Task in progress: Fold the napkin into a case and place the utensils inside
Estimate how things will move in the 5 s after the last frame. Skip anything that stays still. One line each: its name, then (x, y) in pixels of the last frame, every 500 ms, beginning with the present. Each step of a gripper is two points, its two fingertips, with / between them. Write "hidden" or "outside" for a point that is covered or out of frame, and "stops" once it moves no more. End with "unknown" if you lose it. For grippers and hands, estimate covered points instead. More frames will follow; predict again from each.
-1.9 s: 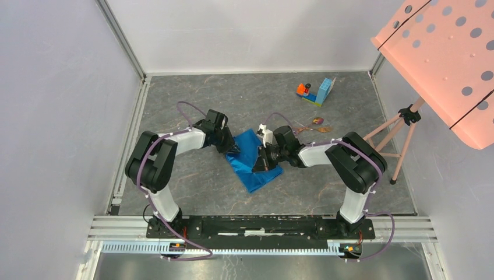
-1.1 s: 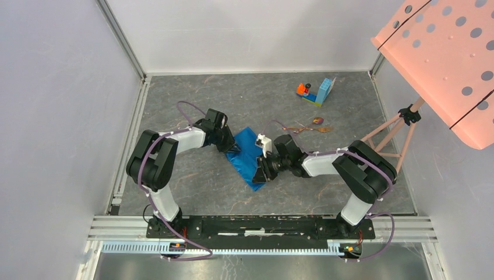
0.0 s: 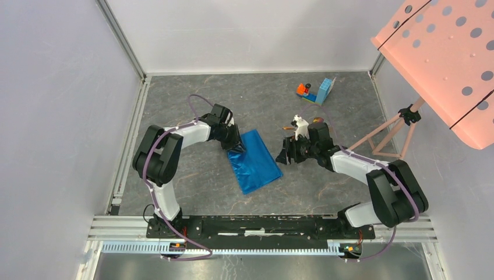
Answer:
blue cloth napkin: (254, 162) (248, 164) (244, 166) (244, 166) (244, 165) (245, 165) (245, 165) (245, 166) (246, 166) (249, 166) (255, 164)
robot's left gripper: (243, 152)/(246, 151) (243, 141)/(253, 139) (248, 184)/(264, 186) (256, 186)/(270, 191) (258, 188)/(264, 190) (257, 185)/(257, 185) (257, 184)/(257, 184) (257, 184)/(257, 184) (255, 183)/(266, 185) (242, 153)/(246, 151) (250, 155)/(250, 154)
robot's right gripper: (276, 160)/(286, 156) (269, 177)/(272, 176) (282, 163)/(297, 160) (295, 168)/(311, 167) (291, 171)/(305, 169) (272, 168)/(282, 169) (259, 161)/(268, 166) (259, 157)/(264, 159) (263, 158)/(263, 158) (264, 155)/(264, 155) (267, 150)/(267, 150)

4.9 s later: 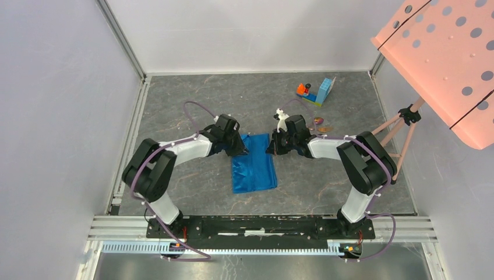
robot's left gripper: (248, 153)/(249, 152) (255, 152)/(255, 152) (252, 154)/(254, 153) (234, 155)/(240, 150) (238, 156)/(240, 155) (239, 155)/(239, 155) (238, 156)/(239, 155) (230, 154)/(233, 152) (223, 158)/(231, 154) (219, 156)/(229, 152) (222, 146)/(234, 144)
robot's right gripper: (267, 151)/(267, 151) (258, 148)/(258, 148) (252, 148)/(252, 148) (252, 149)/(252, 149) (247, 152)/(247, 152) (242, 156)/(242, 156) (238, 159)/(240, 159) (236, 160)/(244, 155) (244, 145)/(255, 141) (243, 146)/(252, 144) (246, 142)/(247, 142)

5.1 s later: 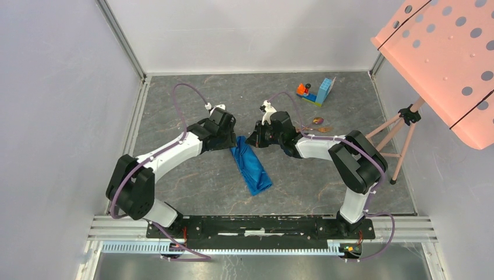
robot's left gripper: (223, 145)/(235, 143) (231, 147)/(236, 147) (235, 145)/(239, 145) (235, 146)/(236, 146) (235, 147)/(235, 147) (234, 146)/(234, 146) (235, 145)/(235, 145) (230, 146)/(230, 146) (229, 147)/(229, 147) (228, 148)/(229, 148) (214, 147)/(220, 145)
robot's right gripper: (246, 141)/(246, 141) (246, 140)/(246, 140) (247, 140)/(247, 140) (246, 140)/(246, 140) (245, 141)/(245, 141) (238, 149)/(238, 149) (234, 147)/(234, 147) (233, 150)/(235, 150) (234, 147)/(236, 147) (227, 148)/(227, 148) (234, 144)/(236, 144)

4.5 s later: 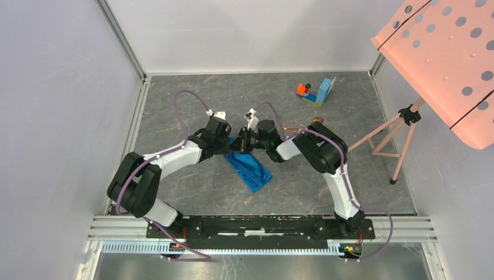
robot's left gripper: (227, 148)/(229, 148) (214, 149)/(219, 147) (219, 155)/(221, 154) (218, 155)/(220, 155) (218, 154)/(219, 154) (219, 154)/(220, 154) (220, 156)/(221, 155) (217, 157)/(219, 156) (219, 150)/(221, 149) (220, 151)/(223, 150) (224, 145)/(226, 144)
robot's right gripper: (227, 148)/(227, 148) (234, 144)/(236, 144) (230, 150)/(231, 150) (231, 148)/(232, 147) (225, 149)/(225, 149) (229, 151)/(230, 151) (225, 156)/(225, 156) (235, 148)/(236, 148) (231, 146)/(231, 146) (226, 145)/(227, 145) (241, 147)/(243, 146)

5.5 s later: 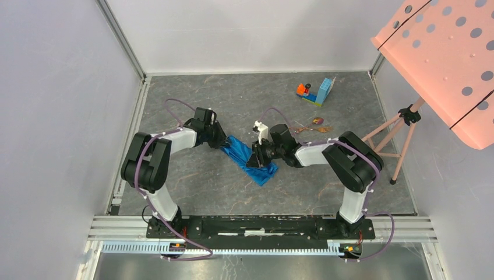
blue cloth napkin: (250, 160) (249, 160) (249, 161) (248, 160) (240, 166) (219, 188) (229, 183) (235, 180) (234, 178) (234, 177) (241, 160)
robot's left gripper: (230, 144)/(231, 143) (224, 136)/(230, 132) (208, 144)/(215, 140) (207, 148)/(215, 144) (202, 151)/(210, 147) (194, 152)/(202, 147) (203, 153)/(210, 149) (224, 150)/(230, 146) (223, 154)/(229, 151) (210, 146)/(222, 141) (214, 152)/(226, 146)
robot's right gripper: (246, 165)/(249, 163) (241, 164)/(251, 151) (242, 169)/(249, 157) (246, 167)/(250, 162) (241, 169)/(241, 169) (217, 188)/(217, 188) (234, 181)/(235, 181) (248, 170)/(253, 165) (248, 199)/(253, 193) (233, 204)/(237, 197) (256, 181)/(262, 176)

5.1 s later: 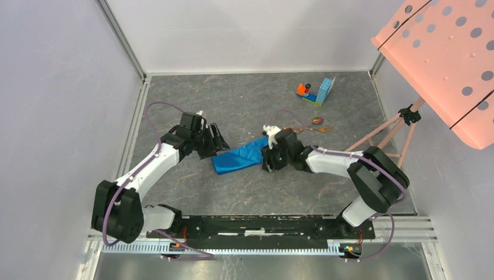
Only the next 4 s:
blue cloth napkin: (242, 155) (238, 153) (220, 154) (220, 155) (218, 158) (214, 160) (200, 171) (194, 180) (192, 182)
robot's left gripper: (217, 153)/(229, 148) (226, 154)/(238, 151) (216, 165)/(228, 160) (213, 174)/(223, 168) (207, 170)/(218, 163) (193, 155)/(205, 147) (189, 155)/(202, 147) (188, 155)/(202, 148) (199, 158)/(212, 155)
robot's right gripper: (262, 167)/(270, 163) (256, 154)/(264, 152) (236, 150)/(244, 146) (232, 146)/(238, 143) (230, 150)/(236, 148) (228, 149)/(233, 147) (210, 163)/(213, 161) (231, 153)/(242, 144) (307, 116)/(326, 120)

